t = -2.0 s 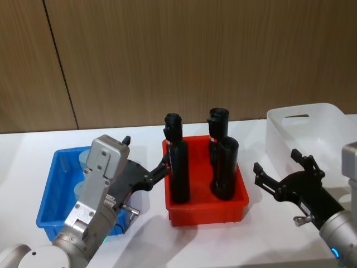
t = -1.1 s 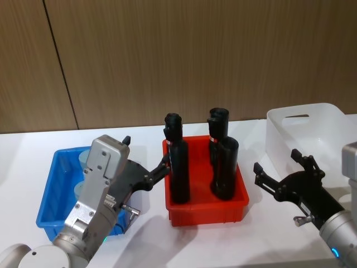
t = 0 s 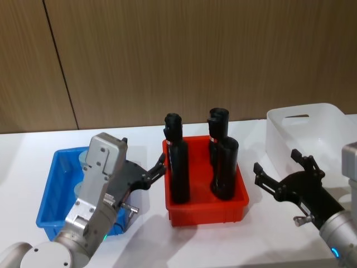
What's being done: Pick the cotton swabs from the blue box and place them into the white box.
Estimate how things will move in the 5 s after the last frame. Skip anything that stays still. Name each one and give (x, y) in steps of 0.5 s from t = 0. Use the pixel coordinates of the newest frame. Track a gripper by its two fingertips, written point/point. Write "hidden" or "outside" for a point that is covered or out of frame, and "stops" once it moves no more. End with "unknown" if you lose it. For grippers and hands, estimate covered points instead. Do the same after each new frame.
cotton swab jar with blue lid: (88, 199) hidden (88, 199) (88, 199) (88, 199) (88, 199) (88, 199) (88, 199) (88, 199) (94, 189) (103, 173)
left gripper: (125, 140)/(163, 155) (112, 146)/(153, 156) (87, 152)/(128, 157) (67, 160)/(107, 160) (67, 165)/(104, 164) (69, 173)/(105, 172) (70, 180)/(105, 178) (72, 184)/(105, 182) (74, 187)/(104, 186) (80, 178)/(108, 179) (89, 161)/(116, 163)

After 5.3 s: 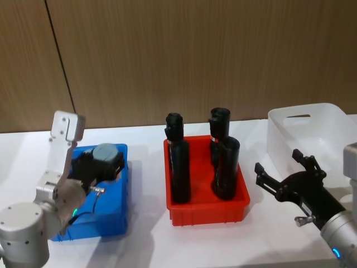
cotton swab jar with blue lid: (108, 163) (137, 141) (173, 124) (192, 118) (208, 112) (211, 111) stops
left gripper: (94, 151)/(121, 154) (123, 127)/(150, 132) (160, 110)/(187, 117) (178, 103)/(205, 110) (194, 97)/(222, 103) (197, 96)/(225, 102) stops
right gripper: (258, 165)/(295, 151) (257, 165)/(294, 151) (257, 165)/(294, 151) (257, 165)/(294, 151) (258, 165)/(296, 151) (256, 164)/(293, 150) (248, 159)/(284, 142) (237, 153)/(272, 135) (225, 150)/(258, 130) (215, 144)/(246, 124) (208, 138)/(239, 119)

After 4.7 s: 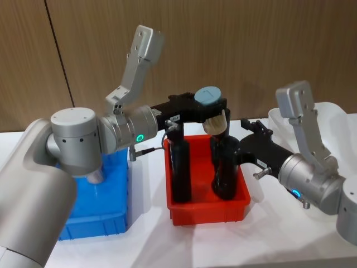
cotton swab jar with blue lid: (211, 111) (211, 111) (210, 111) (210, 110) (211, 108) (213, 107) (216, 105) (225, 104) (246, 103) (280, 100) (313, 104)
right gripper: (212, 141)/(243, 122) (206, 136)/(236, 118) (202, 133)/(231, 115) (201, 130)/(226, 112) (203, 126)/(224, 112) (205, 124)/(227, 112) (207, 123)/(229, 110) (216, 121)/(239, 110) (238, 119)/(262, 110) (270, 116)/(295, 108) (302, 119)/(328, 114)

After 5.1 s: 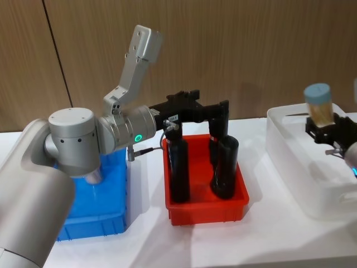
cotton swab jar with blue lid: (320, 106) (332, 133) (334, 162) stops
left gripper: (198, 93)/(227, 103) (199, 93)/(228, 103) (200, 93)/(229, 103) (199, 93)/(228, 103) (198, 93)/(227, 103) (198, 93)/(227, 103) (199, 93)/(228, 103) (194, 96)/(224, 108) (179, 105)/(209, 118) (163, 114)/(195, 129) (147, 125)/(182, 140)
right gripper: (308, 119)/(334, 115) (325, 132)/(350, 128) (332, 139)/(356, 135) (332, 140)/(356, 136) (328, 138)/(356, 134) (329, 135)/(356, 131) (333, 128)/(356, 123) (328, 128)/(351, 122) (305, 138)/(335, 130) (283, 149)/(320, 139) (267, 158)/(304, 146)

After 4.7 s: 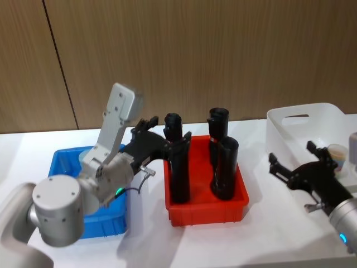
left gripper: (156, 118)/(189, 133) (141, 129)/(178, 145) (129, 137)/(169, 154) stops
right gripper: (272, 155)/(310, 143) (263, 160)/(301, 148) (257, 165)/(294, 151) (258, 165)/(295, 151) (258, 165)/(295, 151) (257, 165)/(294, 151) (256, 164)/(291, 151) (249, 163)/(281, 148) (238, 161)/(267, 145) (228, 159)/(253, 141) (224, 155)/(250, 140)

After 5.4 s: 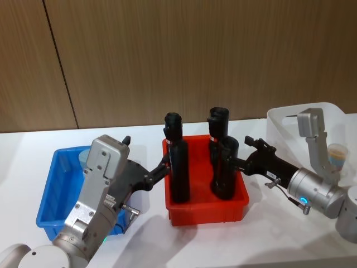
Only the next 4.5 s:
black cylindrical bottle: (225, 168) (225, 168) (225, 168) (226, 168) (228, 166) (241, 144) (255, 122) (285, 108) (326, 111) (342, 147)
right gripper: (222, 153)/(247, 139) (221, 151)/(245, 138) (219, 149)/(243, 137) (215, 151)/(237, 140) (215, 149)/(234, 140) (230, 125)/(250, 116) (246, 101)/(265, 92) (275, 86)/(297, 78) (317, 87)/(340, 81) (342, 95)/(356, 90)

